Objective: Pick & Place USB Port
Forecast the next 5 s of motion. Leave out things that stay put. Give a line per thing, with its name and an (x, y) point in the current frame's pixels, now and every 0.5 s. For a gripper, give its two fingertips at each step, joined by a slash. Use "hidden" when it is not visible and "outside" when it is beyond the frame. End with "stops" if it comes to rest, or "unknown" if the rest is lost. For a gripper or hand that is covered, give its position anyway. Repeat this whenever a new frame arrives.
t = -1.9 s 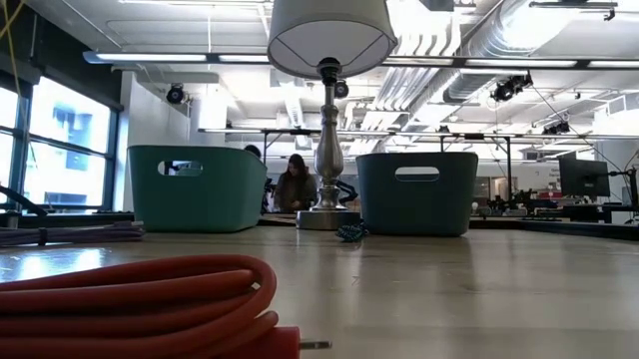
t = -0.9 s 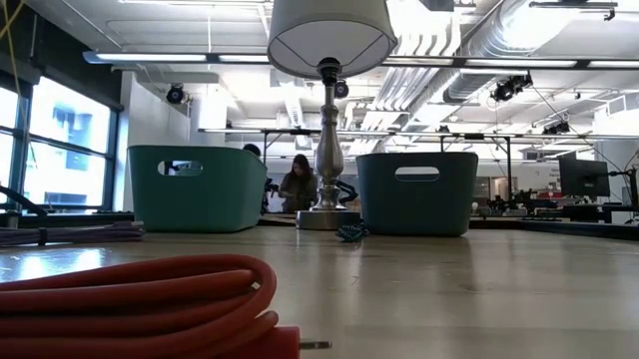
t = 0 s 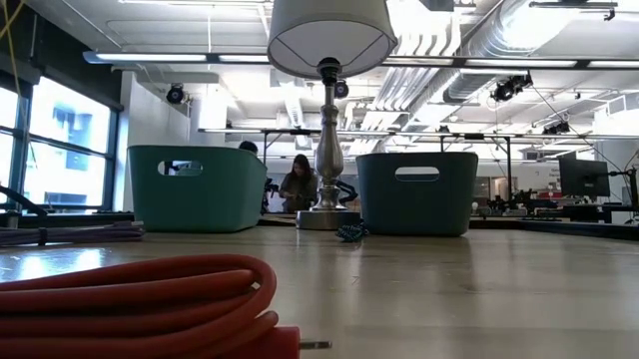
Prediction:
pink coiled USB cable: hidden (362, 3) (332, 32) (254, 33) (225, 108) hidden hidden hidden hidden hidden hidden
robot's left gripper: outside outside (355, 2)/(355, 2) (247, 54)/(247, 55) (217, 118)/(217, 118) (203, 155)/(204, 155) (203, 158)/(203, 159) (217, 127)/(218, 127) (252, 11)/(249, 7) (272, 54)/(268, 49) (281, 70)/(284, 54)

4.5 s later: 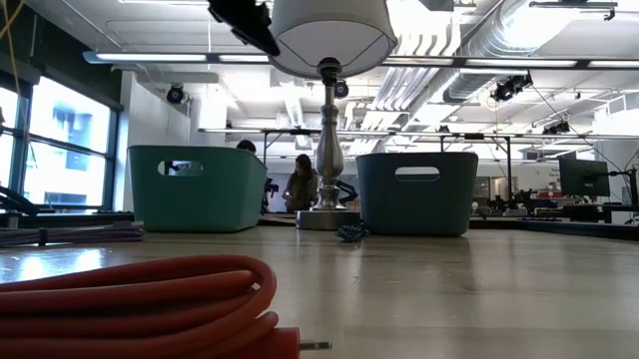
teal coiled USB cable: (351, 232) (351, 232) (351, 232) (351, 232) (351, 232) (353, 232) (357, 232) (338, 193) (327, 38) hidden hidden
dark teal plastic bin: (417, 193) (417, 193) (417, 193) (417, 193) (417, 193) (425, 193) (445, 193) (453, 193) stops
robot's left gripper: (272, 54)/(268, 49) (281, 70)/(284, 54) (317, 147)/(324, 136) (334, 182)/(347, 177) (336, 202)/(350, 198) (337, 228)/(352, 226) (336, 238)/(339, 237) (301, 237)/(301, 237) outside outside outside

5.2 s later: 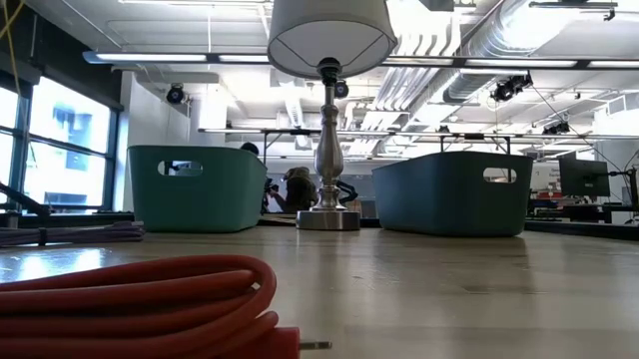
teal coiled USB cable: hidden hidden hidden hidden hidden hidden hidden (455, 59) (457, 96) hidden hidden
robot's left gripper: outside outside outside outside outside outside outside outside outside outside outside/(176, 1)
robot's right gripper: outside outside outside outside outside outside outside (426, 53)/(428, 53) (446, 122)/(450, 120) (421, 95)/(432, 95) (434, 34)/(429, 49)

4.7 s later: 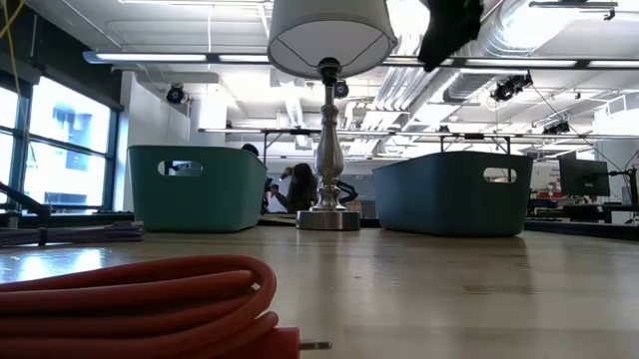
purple coiled USB cable: (66, 234) (66, 234) (66, 234) (66, 234) (66, 234) (66, 234) (66, 234) (66, 234) (66, 234) (117, 142) (169, 50)
robot's left gripper: outside (143, 39)/(131, 37) (130, 69)/(125, 67) (79, 129)/(73, 131) (64, 185)/(55, 190) (66, 189)/(57, 193) (64, 191)/(55, 194) (48, 206)/(36, 212) (54, 237)/(40, 245) (44, 237)/(43, 237) (123, 60)/(122, 60)
robot's right gripper: (420, 64)/(426, 72) (439, 29)/(429, 46) (454, 51)/(434, 63) (464, 47)/(436, 61) (470, 21)/(438, 42) (470, 14)/(437, 38) outside/(444, 28) outside/(448, 14) outside/(459, 3) outside outside

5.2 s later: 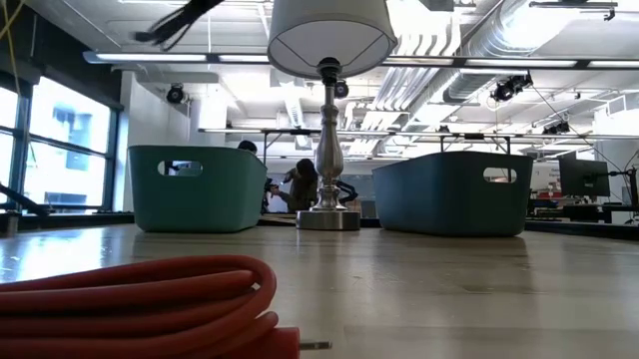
robot's left gripper: (202, 7)/(202, 7) (194, 60)/(194, 61) (204, 151)/(204, 152) (221, 137)/(228, 136) (231, 58)/(228, 44) (101, 48)/(54, 23) outside outside outside outside outside

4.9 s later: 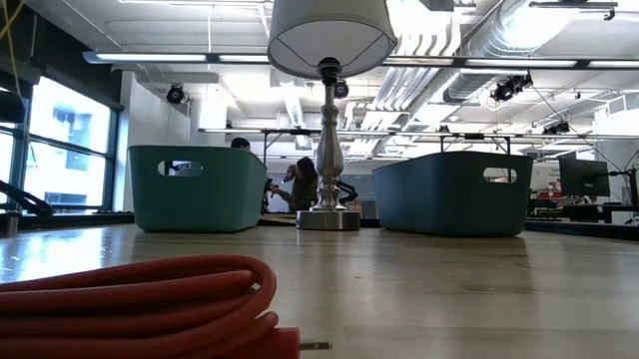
dark blue coiled USB cable: hidden hidden (102, 68) (160, 4) hidden hidden hidden hidden hidden hidden hidden

